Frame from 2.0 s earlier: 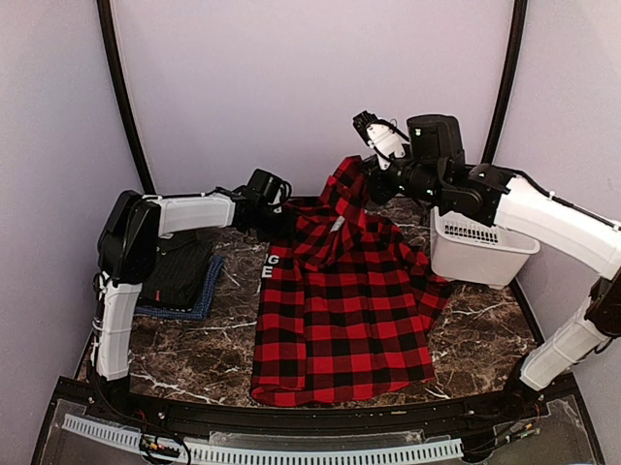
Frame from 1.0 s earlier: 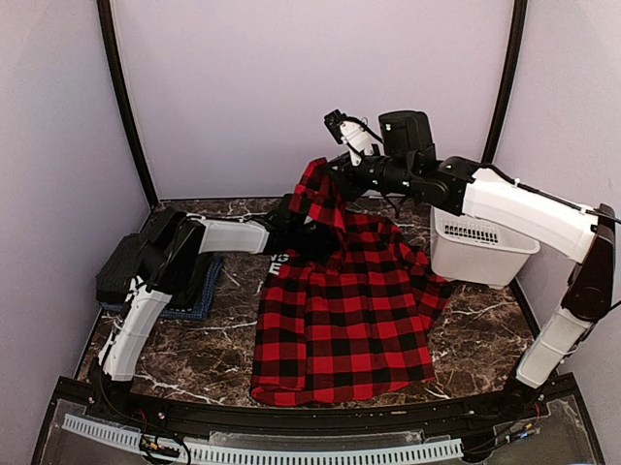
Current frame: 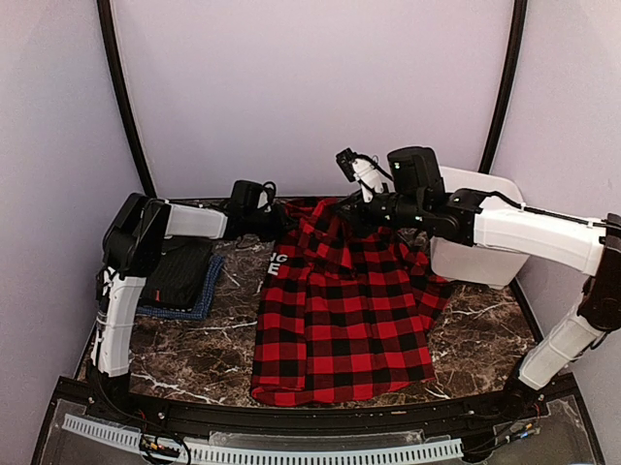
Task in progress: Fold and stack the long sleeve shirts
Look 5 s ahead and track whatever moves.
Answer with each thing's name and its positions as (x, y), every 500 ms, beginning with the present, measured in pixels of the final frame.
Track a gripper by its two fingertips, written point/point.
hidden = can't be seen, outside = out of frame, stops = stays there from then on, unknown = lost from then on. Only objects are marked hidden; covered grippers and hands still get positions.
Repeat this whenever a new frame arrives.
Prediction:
robot's left gripper: (296, 227)/(298, 225) (292, 226)/(294, 225) (286, 225)/(292, 221) (274, 207)/(285, 200) (254, 248)/(267, 239) (260, 279)/(274, 270) (278, 297)/(288, 292) (286, 303)/(287, 302) (266, 306)/(266, 306) (259, 334)/(260, 334) (269, 349)/(269, 349)
robot's right gripper: (332, 209)/(332, 209) (332, 214)/(332, 214) (332, 236)/(332, 236) (298, 288)/(298, 287) (281, 304)/(291, 288) (303, 260)/(328, 240) (333, 247)/(366, 230) (340, 252)/(374, 236) (333, 260)/(363, 243) (318, 294)/(342, 279) (311, 312)/(336, 294)

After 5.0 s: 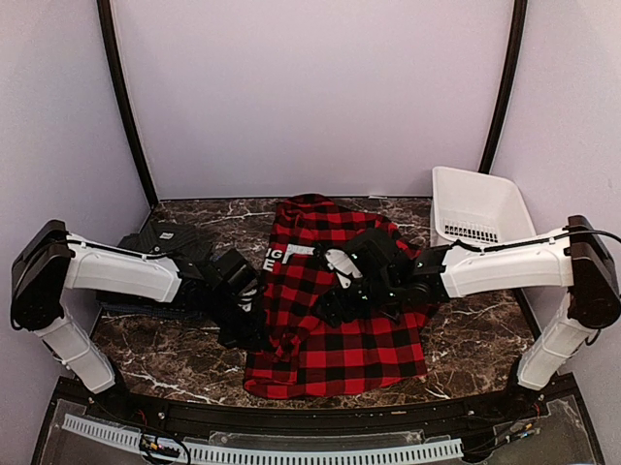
robot's left gripper: (269, 349)/(269, 349) (264, 346)/(266, 345) (247, 333)/(262, 332) (278, 344)/(288, 345) (274, 351)/(287, 353) (276, 355)/(290, 359) (282, 363)/(287, 365) (286, 366)/(286, 366) (271, 371)/(290, 370) (262, 345)/(270, 344) (251, 364)/(263, 363)
robot's right gripper: (311, 312)/(336, 294) (316, 313)/(341, 295) (331, 297)/(357, 281) (341, 300)/(366, 286) (340, 300)/(365, 287) (342, 298)/(367, 284) (343, 298)/(368, 285) (344, 296)/(370, 283) stops

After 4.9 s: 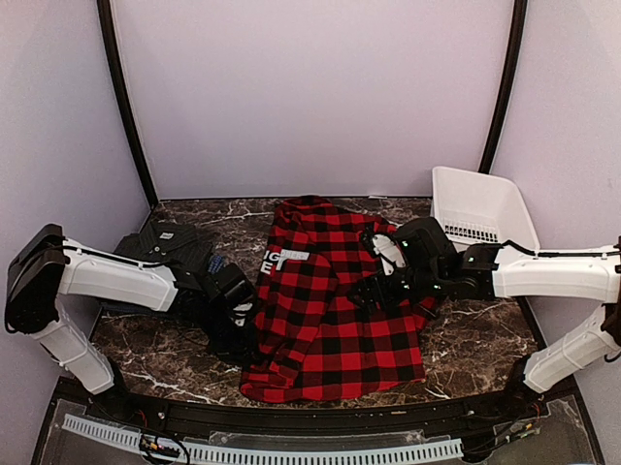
red and black plaid shirt: (335, 304) (335, 304) (335, 304) (335, 304) (335, 304) (335, 304) (334, 305) (321, 311) (313, 313) stops
robot's left gripper: (251, 364)/(261, 364) (258, 364)/(262, 363) (255, 358)/(256, 358) (249, 369)/(250, 369) (251, 330)/(261, 329) (279, 308)/(279, 308) (273, 308)/(273, 308) (252, 317)/(252, 317) (242, 316)/(244, 315) (260, 289)/(263, 288) (264, 283)/(267, 283)
robot's right gripper: (348, 295)/(373, 282) (348, 294)/(372, 282) (348, 294)/(372, 282) (348, 296)/(373, 284) (348, 296)/(373, 284) (348, 294)/(373, 281) (352, 291)/(378, 278) (363, 284)/(392, 273) (393, 275)/(424, 270) (416, 299)/(444, 298) (420, 294)/(444, 297)

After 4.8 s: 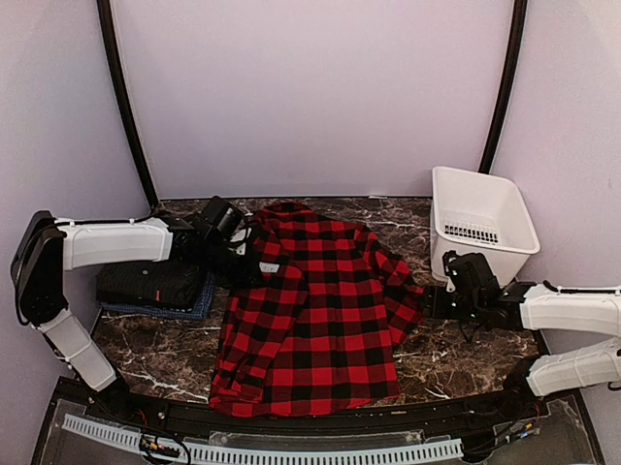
robot's left gripper: (264, 285)/(266, 285) (265, 281)/(268, 280) (266, 276)/(269, 276) (267, 272)/(270, 272) (268, 273)/(270, 272) (268, 273)/(270, 272) (270, 276)/(272, 276) (270, 277)/(272, 276) (271, 277)/(273, 276) (273, 279)/(274, 279) (287, 279)/(292, 278)
robot's right gripper: (420, 298)/(445, 300) (420, 302)/(440, 306) (427, 283)/(427, 283) (394, 239)/(394, 239) (324, 293)/(336, 288) (351, 270)/(376, 265) (408, 277)/(431, 283) (400, 290)/(420, 298) (392, 299)/(409, 306) (392, 305)/(405, 306) (387, 280)/(387, 280)

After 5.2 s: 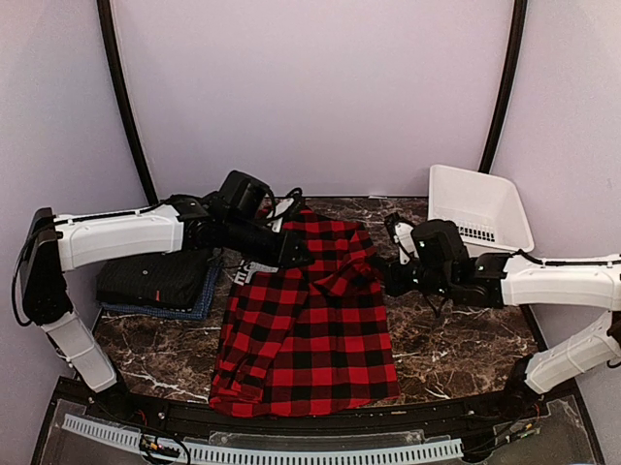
robot's left gripper: (307, 261)/(314, 262) (338, 241)/(347, 246) (350, 253)/(357, 257) (344, 240)/(344, 240) (264, 194)/(264, 193) (247, 200)/(247, 200) (258, 219)/(258, 219) (270, 270)/(270, 270) (283, 265)/(283, 265) (288, 219)/(289, 219) (267, 177)/(267, 177)
robot's right gripper: (380, 266)/(380, 266) (361, 246)/(362, 246) (355, 245)/(356, 245) (358, 249)/(378, 238) (378, 268)/(406, 262) (389, 336)/(410, 333) (390, 380)/(405, 377) (383, 385)/(389, 384) (406, 361)/(406, 361) (406, 360)/(406, 360) (389, 360)/(390, 360)

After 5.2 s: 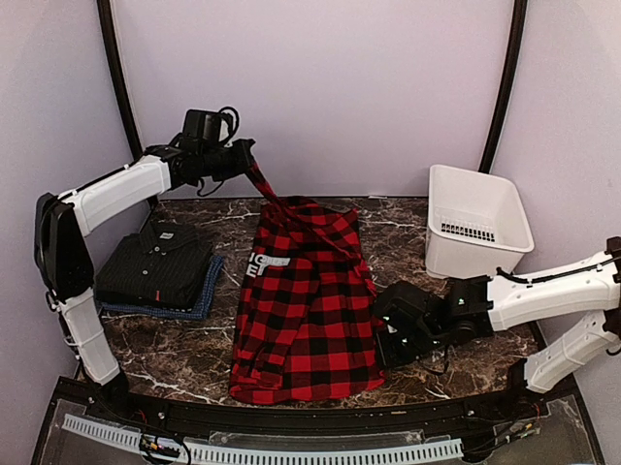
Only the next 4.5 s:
red and black plaid shirt: (306, 302) (297, 301) stops
robot's left gripper: (253, 160)/(253, 160) (221, 129)/(221, 129) (226, 115)/(227, 115) (234, 101)/(234, 101) (239, 130)/(239, 130) (236, 141)/(236, 141) (236, 144)/(237, 143) (237, 146)/(237, 145) (239, 146)/(239, 146) (241, 149)/(241, 149)
robot's right gripper: (376, 357)/(376, 357) (335, 354)/(335, 354) (310, 358)/(310, 358) (304, 359)/(305, 359) (294, 353)/(301, 352) (342, 352)/(355, 348) (356, 373)/(364, 369) (354, 379)/(354, 379) (353, 379)/(360, 376) (341, 364)/(352, 361)

